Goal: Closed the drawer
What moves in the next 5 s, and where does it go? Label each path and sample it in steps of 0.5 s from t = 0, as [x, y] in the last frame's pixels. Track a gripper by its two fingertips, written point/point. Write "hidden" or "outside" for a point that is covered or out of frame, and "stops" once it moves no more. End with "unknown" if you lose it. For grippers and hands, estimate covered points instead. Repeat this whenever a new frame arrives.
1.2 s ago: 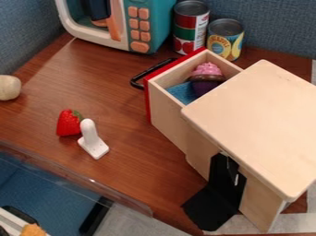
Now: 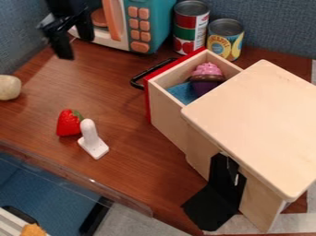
wooden drawer with red front: [197, 102] [197, 102] [197, 102] [198, 103] [207, 110] [218, 118] [232, 128] [238, 133] stops
pink frosted toy cupcake: [206, 80] [206, 80] [206, 80] [207, 81] [217, 87] hidden hidden hidden hidden hidden hidden
blue cloth: [186, 94] [186, 94] [186, 94] [186, 95] [195, 101] hidden hidden hidden hidden hidden hidden
black robot gripper: [68, 59]/[89, 40] [81, 73]/[104, 55] [102, 87]/[125, 70] [120, 93]/[141, 75] [125, 105]/[147, 87] [129, 118]/[153, 101] [139, 129]/[164, 112] [132, 119]/[154, 102] [111, 95]/[127, 78] [89, 71]/[100, 54] [76, 57]/[83, 40]

